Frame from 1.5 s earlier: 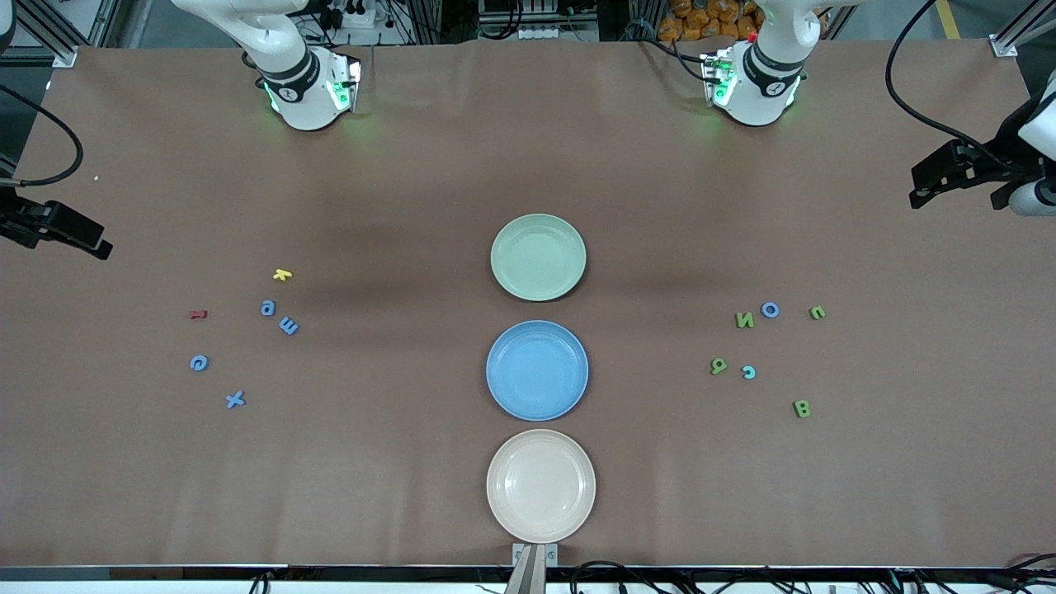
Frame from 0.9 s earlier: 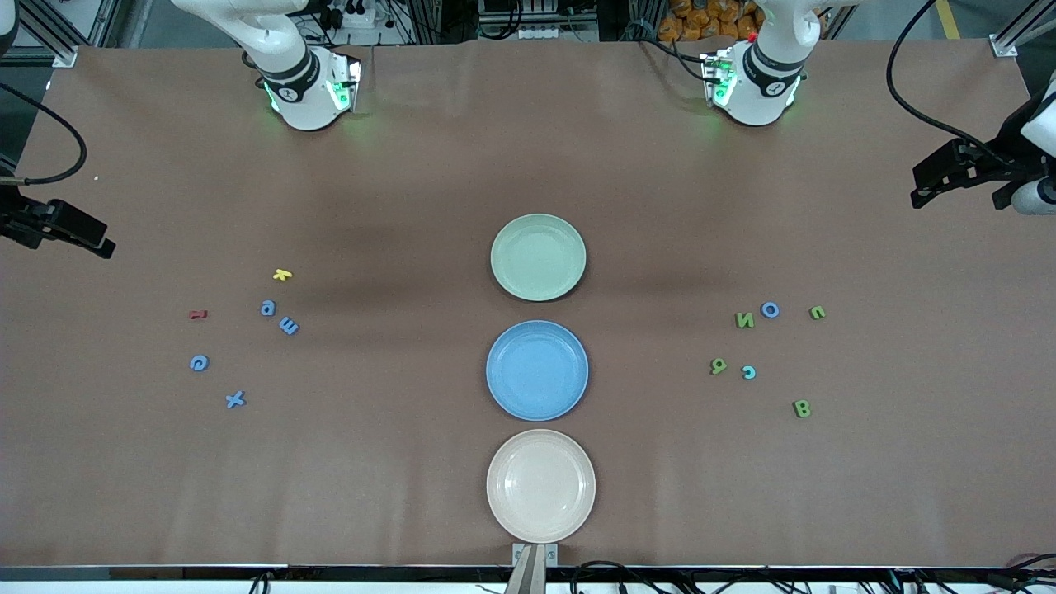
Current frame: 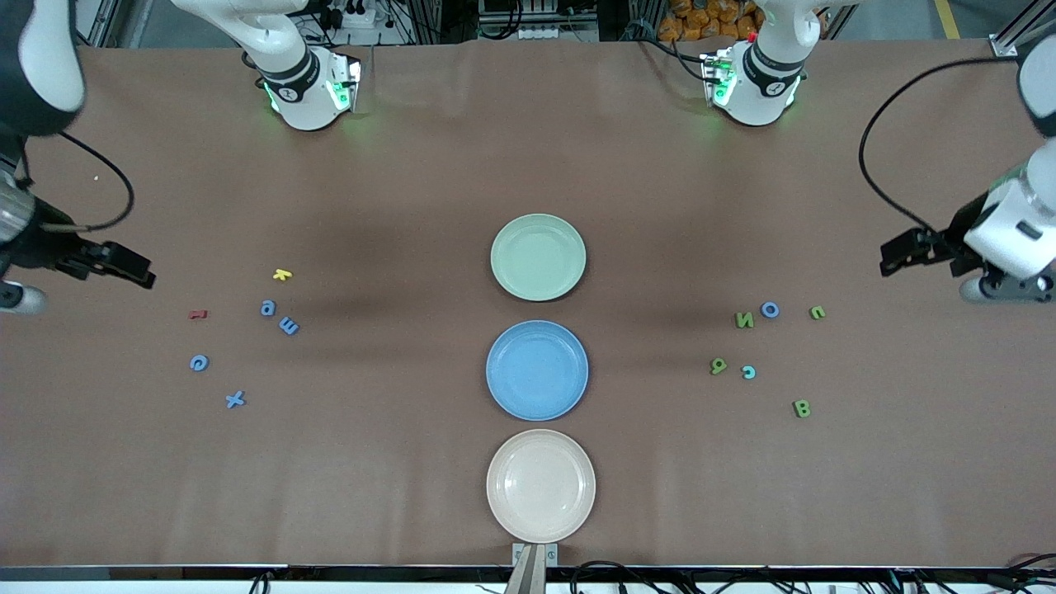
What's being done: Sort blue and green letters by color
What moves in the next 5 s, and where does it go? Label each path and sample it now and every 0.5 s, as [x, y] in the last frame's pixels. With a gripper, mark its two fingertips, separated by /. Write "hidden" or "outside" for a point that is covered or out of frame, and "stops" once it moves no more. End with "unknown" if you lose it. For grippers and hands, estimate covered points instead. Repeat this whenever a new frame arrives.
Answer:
blue letter G: [198, 363] [198, 363] [198, 363] [198, 363] [198, 363] [198, 363] [198, 363] [218, 371] [244, 382] [297, 389] hidden
robot's left gripper: [884, 272]/[949, 271] [857, 342]/[912, 340] [834, 375]/[882, 372] [815, 404]/[861, 402] [799, 412]/[836, 410] [798, 412]/[829, 411] [797, 412]/[826, 411] [798, 412]/[822, 412] [802, 413]/[815, 413] [798, 416]/[812, 416] [802, 392]/[817, 393]
robot's right gripper: [91, 274]/[150, 282] [158, 305]/[205, 314] [184, 329]/[225, 341] [175, 341]/[212, 355] [176, 350]/[211, 365] [178, 357]/[213, 372] [188, 365]/[202, 371] [193, 367]/[205, 372] [229, 384]/[241, 391] [321, 390]/[333, 397] [426, 374]/[440, 381]

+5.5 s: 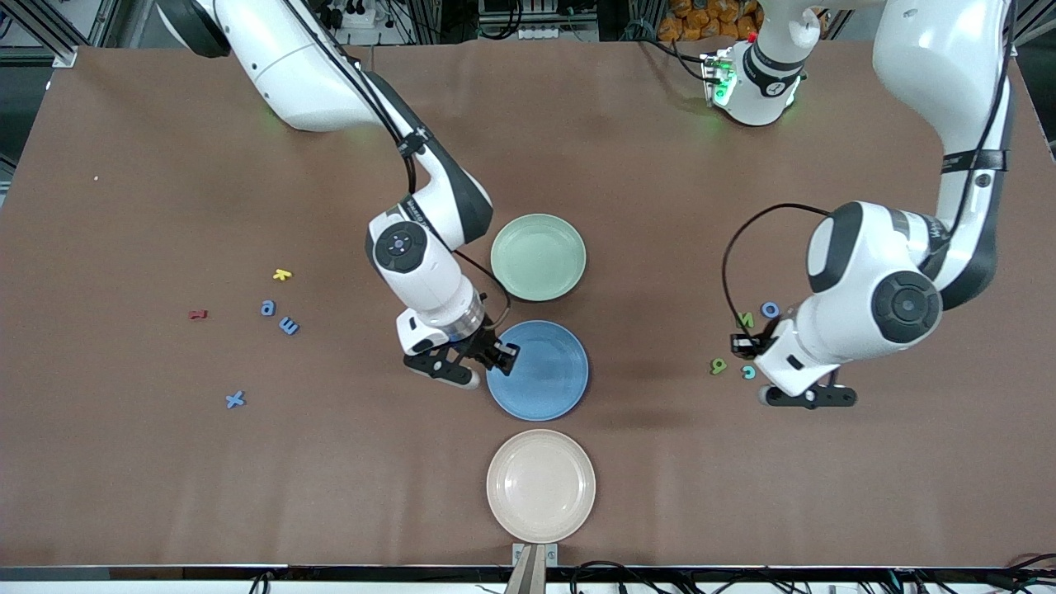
blue letter G: [510, 351] [527, 344] [531, 359] stops
robot's left gripper: [743, 354]/[758, 354] [673, 326]/[687, 325] [616, 287]/[630, 285] [562, 255]/[575, 253] [531, 242]/[543, 240] [524, 255]/[560, 252] [575, 285]/[621, 288] [639, 309]/[685, 322] [696, 331]/[739, 353] [705, 345]/[744, 371] [701, 347]/[736, 375]
robot's right gripper: [492, 367]/[507, 372] [511, 357]/[527, 361] [488, 352]/[530, 362] [405, 373]/[451, 373] [297, 384]/[341, 361] [256, 367]/[294, 336] [260, 350]/[294, 320] [274, 341]/[306, 311] [277, 339]/[308, 311] [284, 334]/[296, 324] [284, 336]/[295, 328]

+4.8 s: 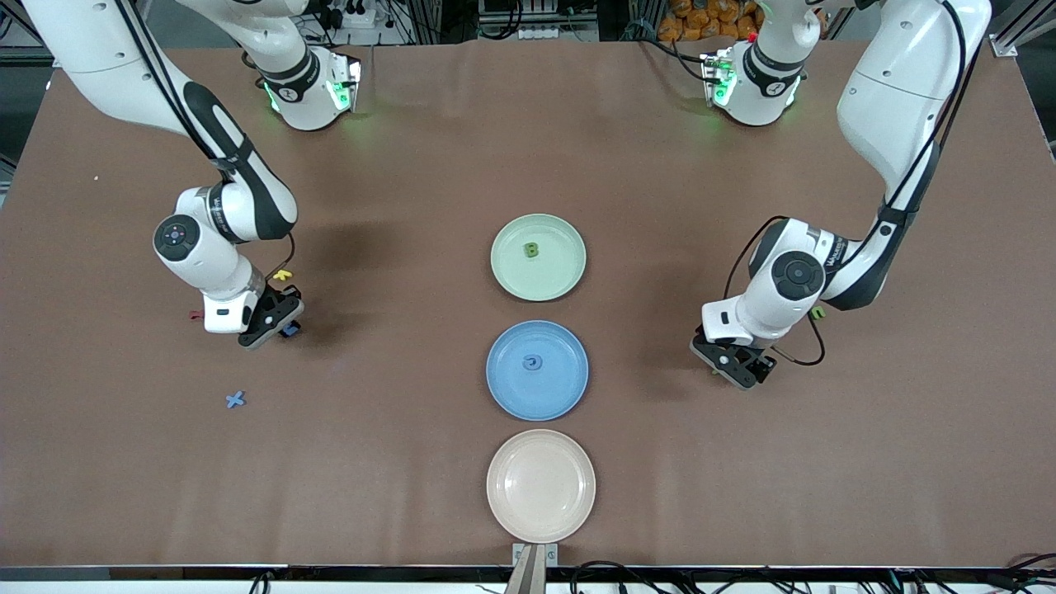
blue letter E: [289, 327] hidden hidden hidden hidden [516, 366] stops
robot's left gripper: [706, 348]/[742, 376] [700, 348]/[730, 375] [704, 351]/[734, 377] [706, 353]/[735, 379] [706, 353]/[735, 379] [703, 353]/[730, 378] [707, 355]/[733, 378] [709, 360]/[725, 374] [711, 364]/[721, 372] [685, 354]/[696, 362] [627, 325]/[639, 330]
robot's right gripper: [284, 333]/[294, 325] [303, 339]/[315, 334] [376, 348]/[390, 346] [464, 355]/[477, 355] [517, 360]/[531, 357] [494, 368]/[536, 361] [427, 372]/[470, 368] [308, 361]/[354, 362] [215, 331]/[260, 338] [219, 309]/[260, 317] [244, 306]/[282, 313]

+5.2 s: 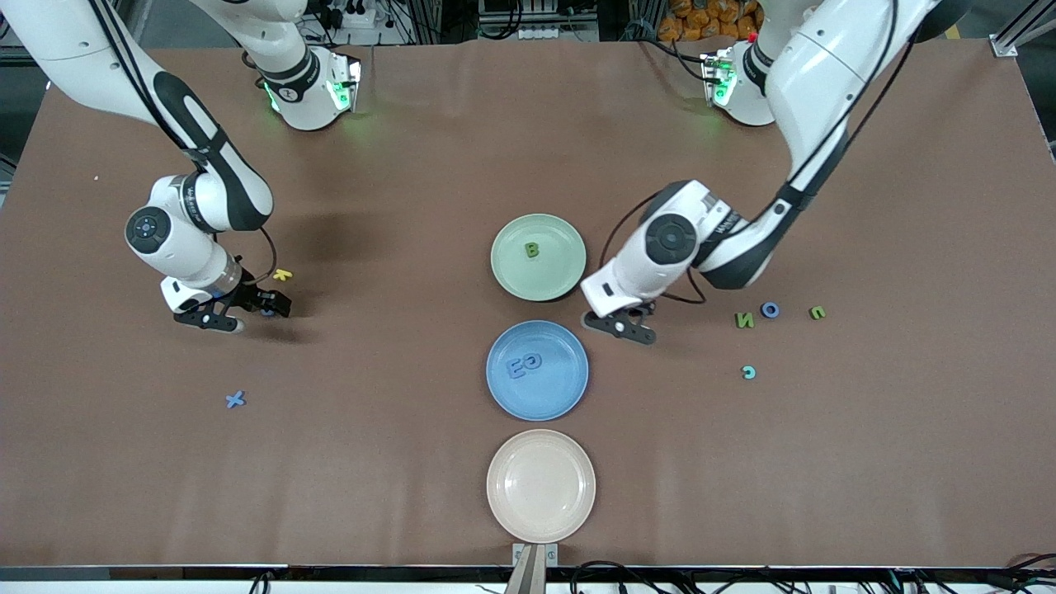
robot's left gripper: [600, 308]/[613, 312] [540, 264]/[552, 265] [527, 254]/[543, 254] [530, 277]/[571, 277] [578, 298]/[625, 300] [660, 314]/[709, 315] [704, 316]/[750, 312] [731, 319]/[774, 315] [728, 321]/[771, 320] [725, 322]/[764, 321] [724, 319]/[759, 318]
robot's right gripper: [249, 307]/[285, 313] [258, 309]/[269, 311] [261, 311]/[272, 312] [300, 338]/[311, 340] [390, 356]/[402, 357] [464, 356]/[477, 356] [464, 356]/[477, 356] [464, 356]/[477, 356] [468, 356]/[480, 356] [469, 364]/[481, 363] [475, 369]/[487, 367]

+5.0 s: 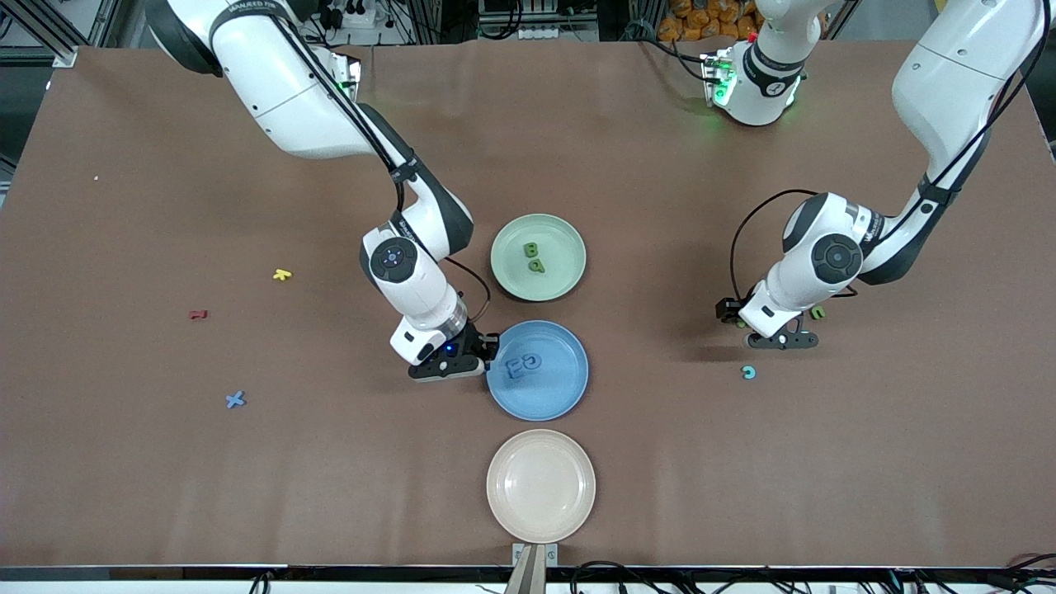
small blue letter g: hidden hidden [523, 368] [551, 375] stops
green letter N: [744, 320] [744, 320] [741, 323] [729, 330] [697, 334] [672, 330] hidden hidden [538, 282] stops
robot's left gripper: [724, 319]/[759, 318] [726, 318]/[754, 318] [733, 320]/[748, 320] [732, 330]/[747, 330] [686, 330]/[701, 331] [646, 324]/[661, 324] [584, 303]/[599, 303] [535, 269]/[549, 267] [528, 262]/[547, 259] [534, 280]/[576, 271] [620, 309]/[666, 300]
robot's right gripper: [475, 368]/[487, 367] [482, 371]/[495, 369] [506, 367]/[525, 363] [494, 362]/[538, 355] [440, 375]/[485, 375] [342, 378]/[387, 387] [261, 389]/[307, 399] [199, 391]/[244, 402] [202, 396]/[245, 400] [215, 398]/[257, 401] [228, 402]/[246, 404]

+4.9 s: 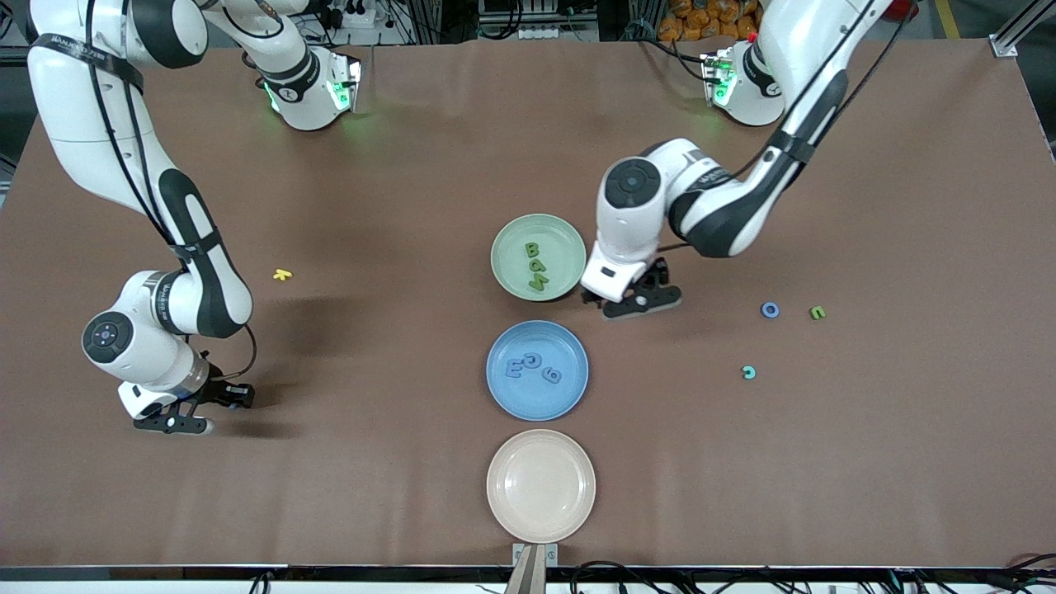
robot's left gripper: [603, 305]/[649, 294] [706, 327]/[755, 324] [764, 332]/[812, 328] [788, 335]/[835, 329] [803, 333]/[847, 325] [817, 324]/[856, 316] [810, 316]/[846, 307] [810, 313]/[841, 304] [808, 313]/[835, 305] [808, 314]/[832, 307] [815, 315]/[825, 312]
robot's right gripper: [227, 402]/[247, 404] [229, 403]/[247, 404] [252, 405]/[269, 410] [325, 406]/[341, 413] [392, 400]/[409, 407] [434, 379]/[454, 380] [447, 372]/[467, 367] [468, 382]/[488, 376] [500, 378]/[519, 372] [502, 368]/[536, 356] [476, 367]/[521, 352]

